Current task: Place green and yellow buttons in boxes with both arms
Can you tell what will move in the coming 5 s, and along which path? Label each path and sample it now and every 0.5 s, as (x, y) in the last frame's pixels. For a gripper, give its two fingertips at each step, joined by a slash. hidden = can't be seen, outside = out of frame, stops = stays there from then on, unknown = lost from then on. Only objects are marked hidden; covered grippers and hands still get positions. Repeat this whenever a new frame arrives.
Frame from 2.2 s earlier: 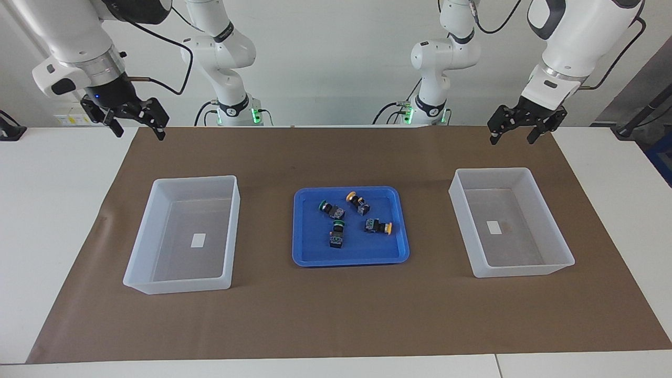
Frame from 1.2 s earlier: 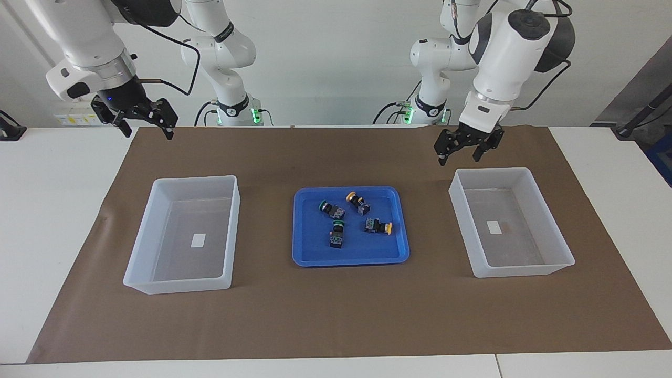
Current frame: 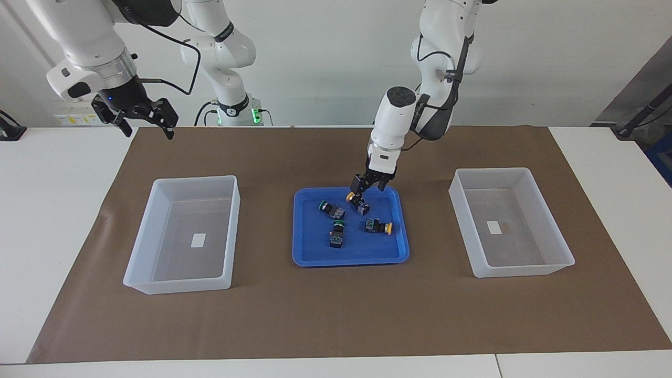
yellow push button: (357, 202) (357, 202) (358, 203) (365, 204) (415, 205) (473, 210) (493, 219) (487, 228) stops
green push button: (336, 233) (336, 233) (336, 233) (336, 233) (336, 233) (336, 233) (336, 233) (336, 233) (336, 233) (336, 233) (299, 228)
robot's left gripper: (359, 200)/(380, 191) (352, 213)/(372, 204) (351, 214)/(365, 208) (358, 214)/(365, 210) (411, 216)/(418, 210) (489, 217)/(499, 214) (489, 223)/(499, 222) (492, 220)/(515, 217) (463, 225)/(481, 215) (426, 237)/(430, 220) (399, 236)/(396, 218)
robot's right gripper: (130, 134)/(169, 136) (131, 134)/(169, 136) (131, 133)/(169, 136) (135, 134)/(174, 136) (191, 153)/(227, 156) (272, 209)/(303, 213) (311, 220)/(340, 225) (321, 234)/(350, 237) (322, 238)/(351, 239) (329, 241)/(342, 241) (299, 232)/(313, 233)

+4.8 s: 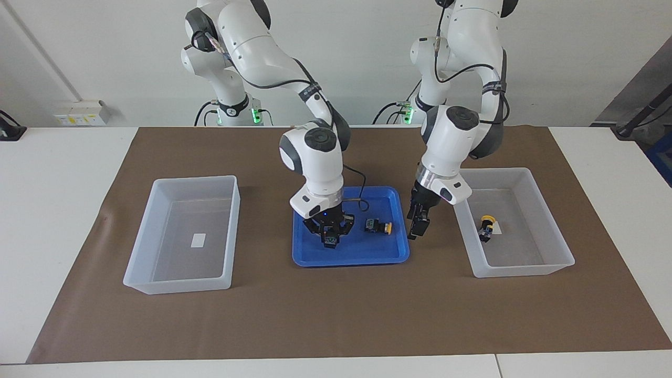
yellow push button: (378, 226) (378, 226) (378, 226) (378, 226) (389, 229) (459, 225) (515, 219) (523, 215) (514, 222) stops
green push button: (331, 234) (259, 220) (196, 229) (183, 241) (186, 244) (191, 247) stops
robot's left gripper: (411, 239)/(410, 220) (383, 233)/(380, 215) (379, 237)/(376, 220) (377, 235)/(375, 226) (387, 239)/(385, 229) (465, 236)/(462, 223) (512, 226)/(519, 218) (516, 219)/(527, 216) (513, 219)/(526, 216) (527, 206)/(549, 203) (526, 169)/(552, 167)
robot's right gripper: (323, 240)/(336, 241) (252, 223)/(267, 225) (187, 233)/(203, 233) (175, 246)/(190, 246) (178, 250)/(192, 250) (169, 247)/(202, 247) (215, 230)/(250, 224) (297, 218)/(326, 206) (316, 221)/(343, 208) (321, 221)/(345, 209) (324, 221)/(340, 213)

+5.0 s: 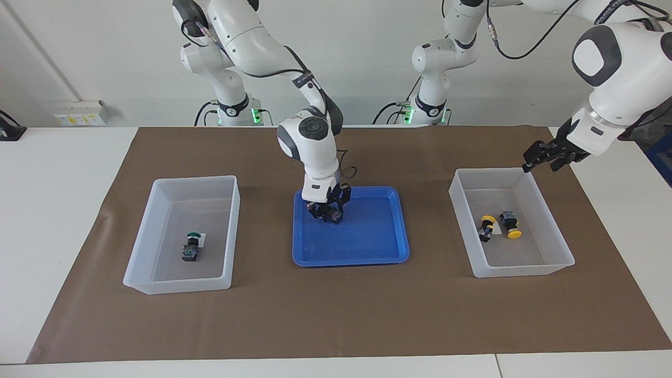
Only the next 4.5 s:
green push button: (331, 211) (302, 214) (273, 216) (212, 219) (199, 222) (206, 224) stops
robot's left gripper: (526, 169)/(552, 167) (501, 143)/(530, 143) (487, 140)/(517, 141) (493, 142)/(527, 142) (498, 148)/(533, 148) stops
robot's right gripper: (324, 221)/(340, 213) (322, 224)/(334, 218) (271, 223)/(286, 220) (196, 223)/(212, 223) (193, 226)/(207, 226) (188, 226)/(211, 226) (157, 214)/(192, 215) (137, 169)/(175, 173) (110, 136)/(147, 143) (117, 134)/(154, 140)

